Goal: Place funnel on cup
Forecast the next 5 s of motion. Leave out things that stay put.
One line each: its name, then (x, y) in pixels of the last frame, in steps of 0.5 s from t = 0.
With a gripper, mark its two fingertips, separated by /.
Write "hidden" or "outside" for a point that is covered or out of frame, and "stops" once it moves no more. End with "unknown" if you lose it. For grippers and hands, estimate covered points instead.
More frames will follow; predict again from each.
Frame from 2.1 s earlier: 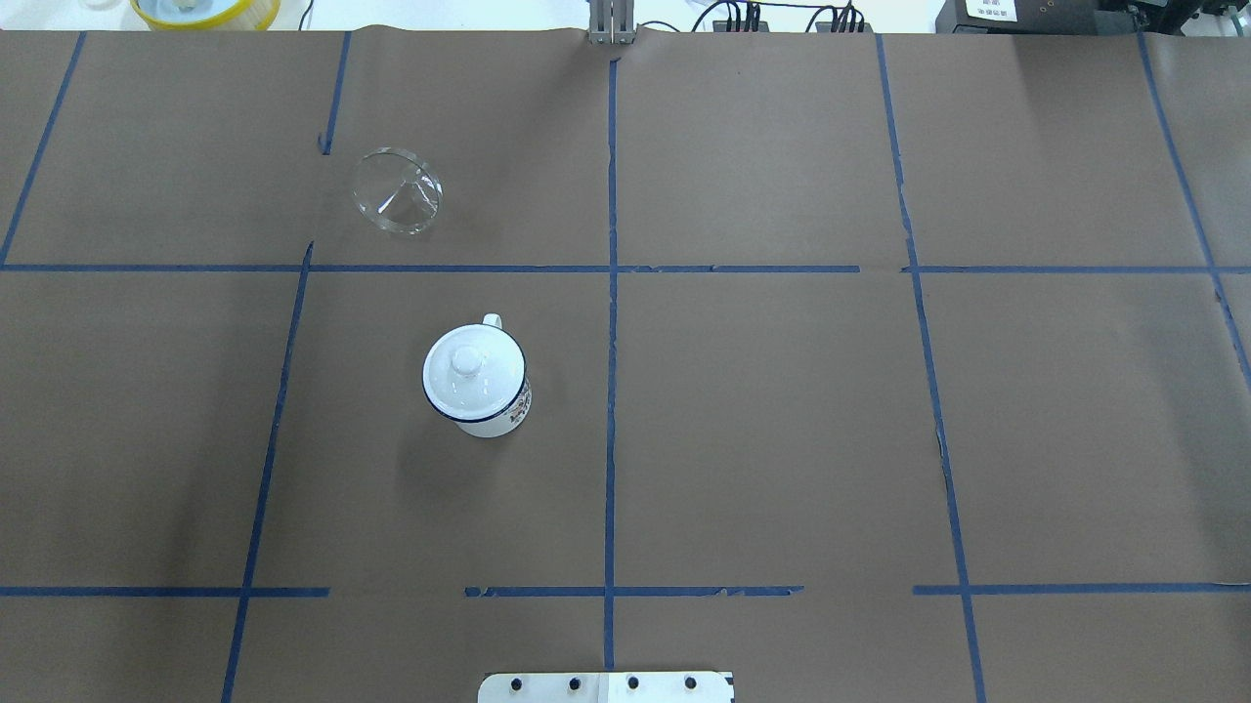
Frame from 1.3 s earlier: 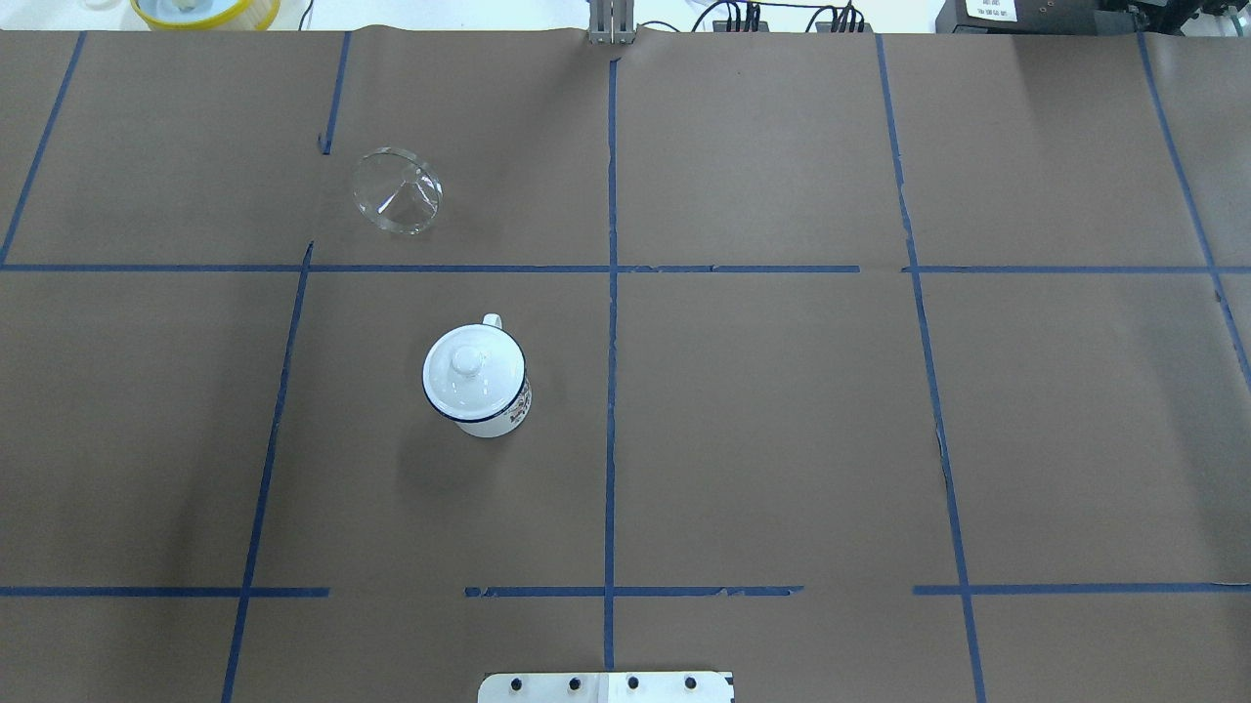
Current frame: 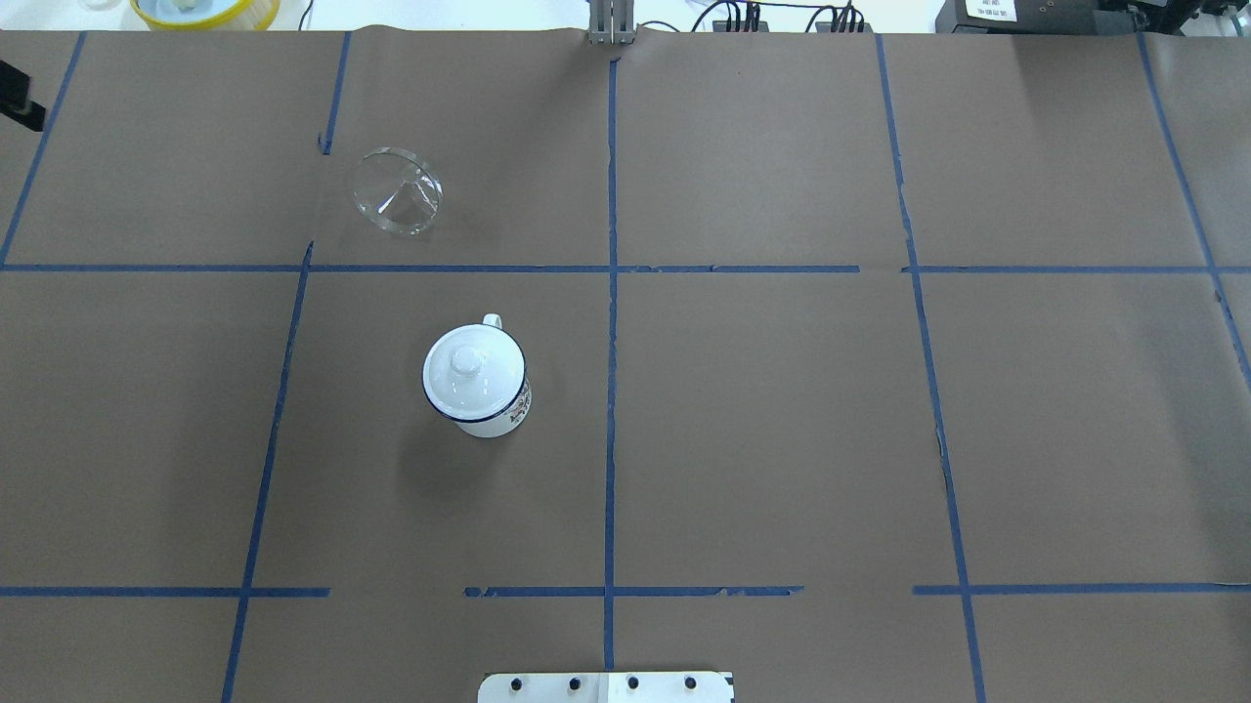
white round lid with knob: (473, 371) (473, 371) (473, 371) (473, 371) (473, 371) (473, 371) (473, 371) (464, 369) (434, 360) (385, 358) (333, 363)
robot's left gripper: outside/(37, 124) (179, 189)/(271, 195) (295, 266)/(382, 274) (387, 319)/(473, 321) (416, 352)/(500, 352) (421, 354)/(498, 354) (434, 354)/(495, 352) (450, 354)/(485, 353) (438, 352)/(470, 349) (350, 336)/(383, 334) (311, 349)/(340, 348)

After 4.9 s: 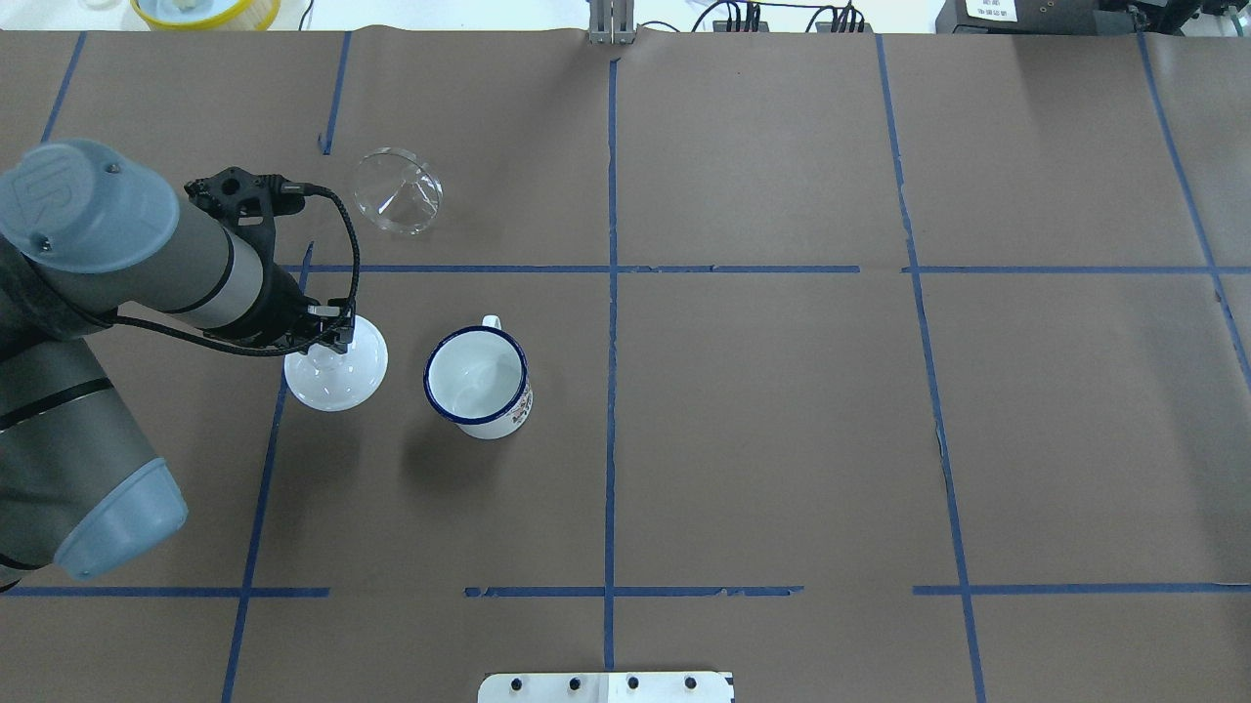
clear glass funnel: (397, 189) (397, 189) (397, 189) (397, 189) (397, 189) (397, 189) (394, 188) (370, 172) (346, 157) (310, 146) (342, 216)
robot's left gripper: (314, 346)/(344, 345) (310, 352)/(337, 352) (289, 350)/(347, 351) (287, 302)/(361, 283) (342, 210)/(399, 158) (375, 190)/(416, 132) (389, 191)/(426, 138) (399, 177)/(425, 140) (385, 122)/(389, 117) (337, 101)/(341, 94) (363, 146)/(369, 140)

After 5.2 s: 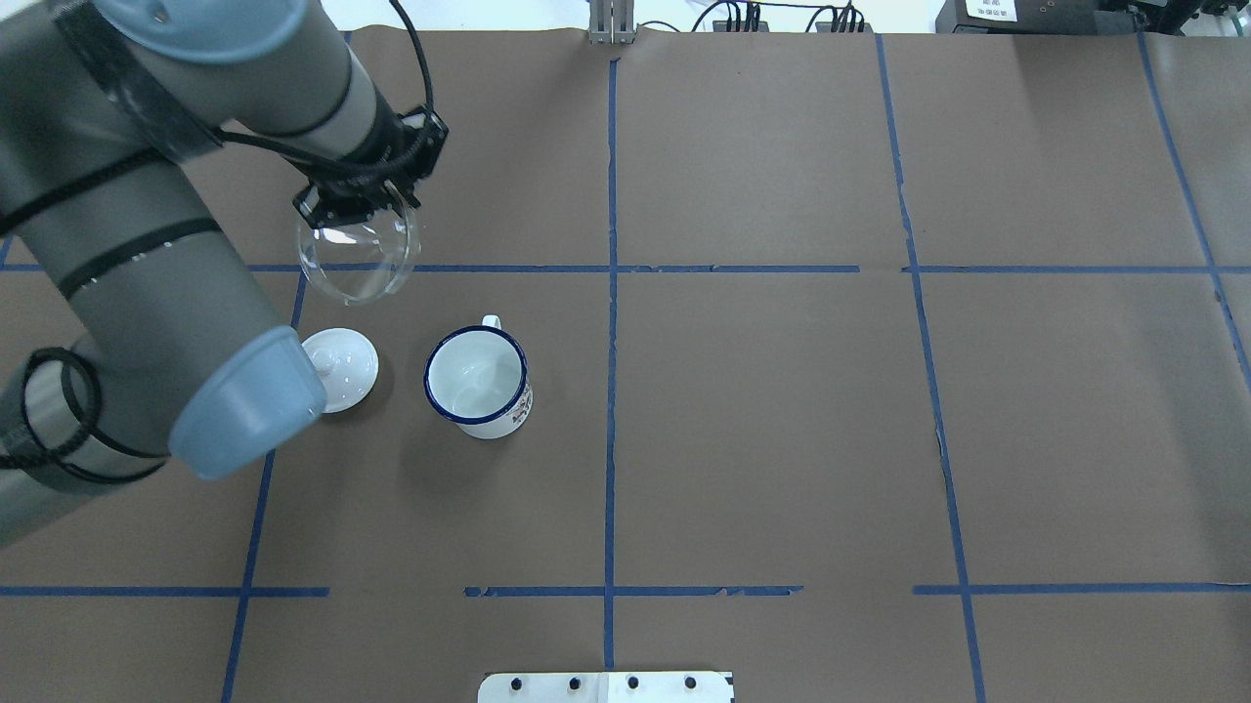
clear glass funnel: (358, 244) (410, 349) (444, 377) (473, 369) stops
robot's left gripper: (398, 201)/(405, 197) (458, 326)/(466, 324) (481, 366)/(489, 364) (507, 366)/(515, 365) (493, 358)/(545, 350) (461, 351)/(547, 338) (387, 274)/(479, 263) (131, 165)/(226, 175) outside outside outside

